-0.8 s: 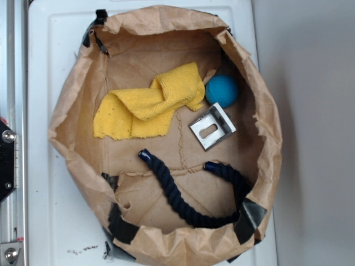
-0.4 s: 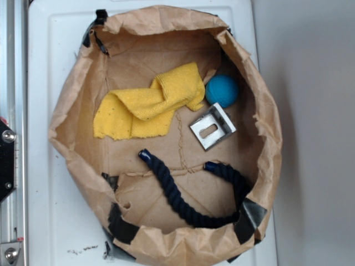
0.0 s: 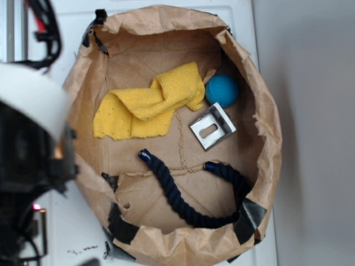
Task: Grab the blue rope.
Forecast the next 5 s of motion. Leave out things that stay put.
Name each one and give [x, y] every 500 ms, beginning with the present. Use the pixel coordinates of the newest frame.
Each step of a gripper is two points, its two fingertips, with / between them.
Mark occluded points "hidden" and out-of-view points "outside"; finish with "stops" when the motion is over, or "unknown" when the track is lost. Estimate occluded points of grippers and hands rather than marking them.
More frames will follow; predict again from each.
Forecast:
dark blue rope: [196, 195] [196, 195] [196, 195] [196, 195] [196, 195] [196, 195] [197, 197] [198, 198] [197, 197] [190, 172] [176, 127]
black robot gripper: [27, 125]/[25, 180] [128, 109]/[126, 166] [175, 106]/[175, 162] [176, 122]/[171, 174] [177, 137]/[167, 186] [178, 153]/[164, 196] [179, 168]/[168, 198] [181, 184]/[171, 201] [177, 182]/[169, 195] [168, 140]/[161, 153] [155, 79]/[149, 95]

